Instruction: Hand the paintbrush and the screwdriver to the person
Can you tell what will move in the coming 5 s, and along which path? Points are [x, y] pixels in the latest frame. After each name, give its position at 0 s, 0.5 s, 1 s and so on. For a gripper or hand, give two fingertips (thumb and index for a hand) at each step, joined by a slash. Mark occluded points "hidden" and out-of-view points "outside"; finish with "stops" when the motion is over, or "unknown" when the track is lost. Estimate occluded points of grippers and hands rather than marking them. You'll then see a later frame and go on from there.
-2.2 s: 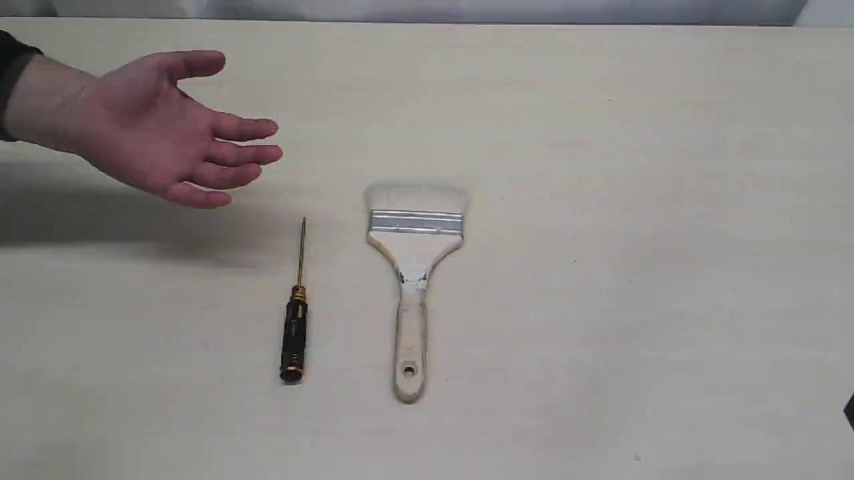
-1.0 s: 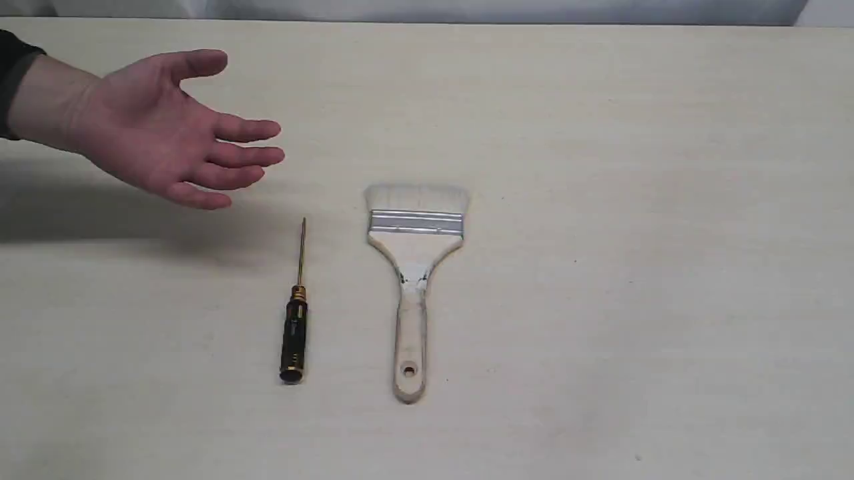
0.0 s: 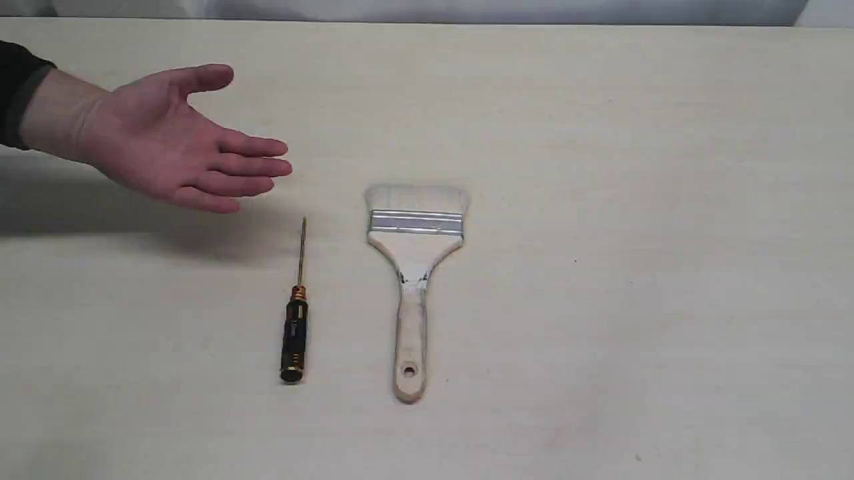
wide wooden paintbrush: [414, 284] [414, 284] [414, 284] [414, 284] [414, 284] [414, 284] [403, 283] [389, 250] [339, 139] [233, 70] [168, 160]
person's hand: [232, 73]/[287, 147] [231, 59]/[287, 127] [228, 50]/[284, 115] [226, 46]/[282, 109] [227, 47]/[283, 110] [228, 49]/[283, 112] [228, 53]/[283, 116] [229, 58]/[270, 114] [235, 61]/[274, 117] [239, 71]/[295, 136] [233, 87]/[294, 152]
robot's right gripper: outside outside [611, 118]/[658, 84] [545, 23]/outside [393, 209]/[452, 173] [382, 307]/[434, 281] [381, 308]/[424, 294] [384, 301]/[412, 290] [326, 105]/[363, 95] [191, 93]/[227, 83] [143, 141]/[222, 114]

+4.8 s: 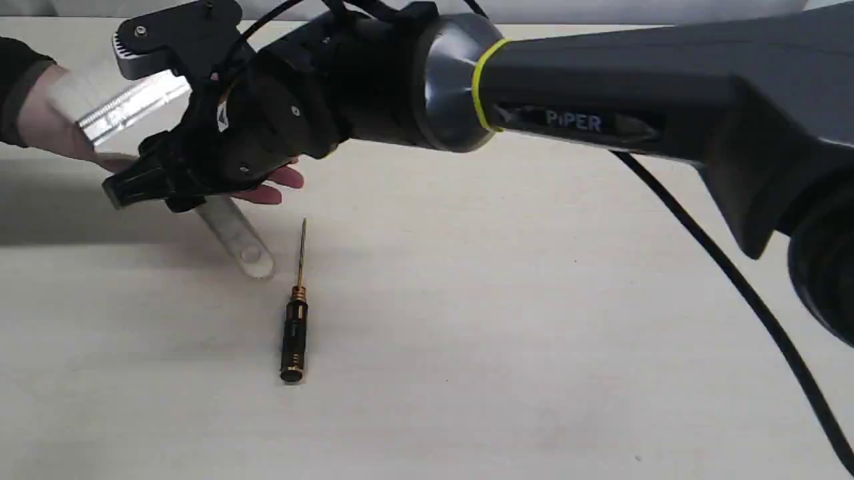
black and gold screwdriver: [296, 309] [296, 309] [298, 311] [303, 289] [242, 138] [174, 116] hidden hidden hidden hidden hidden
person's hand: [233, 87]/[294, 152] outside outside [213, 1]/[270, 56] [238, 29]/[292, 104] [234, 92]/[284, 184] outside outside outside outside outside
robot's right gripper: [159, 187]/[227, 160] [152, 80]/[224, 63] [244, 270]/[295, 246] [306, 334]/[335, 317] [203, 109]/[232, 99] [159, 141]/[185, 131] [171, 68]/[182, 63] [353, 31]/[359, 26] [453, 295]/[458, 291] [543, 386]/[547, 382] [720, 216]/[726, 212]

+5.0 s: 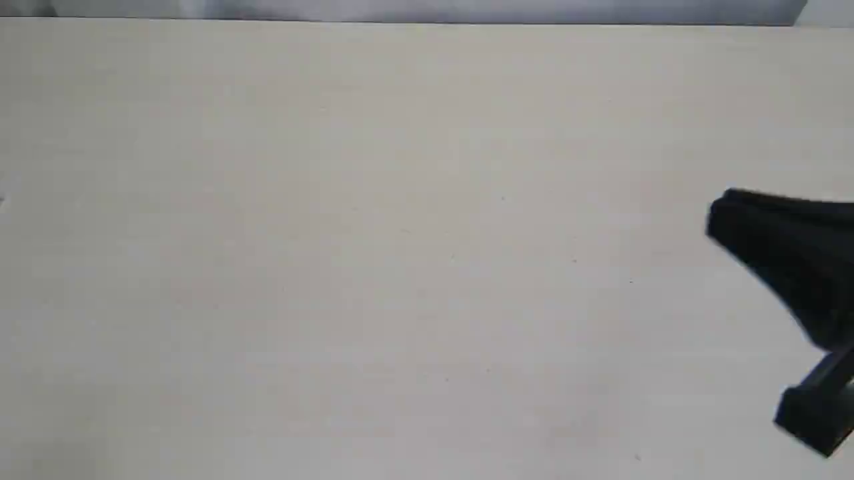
robot's right gripper: [720, 216]/[726, 212] outside outside outside outside outside outside outside stops

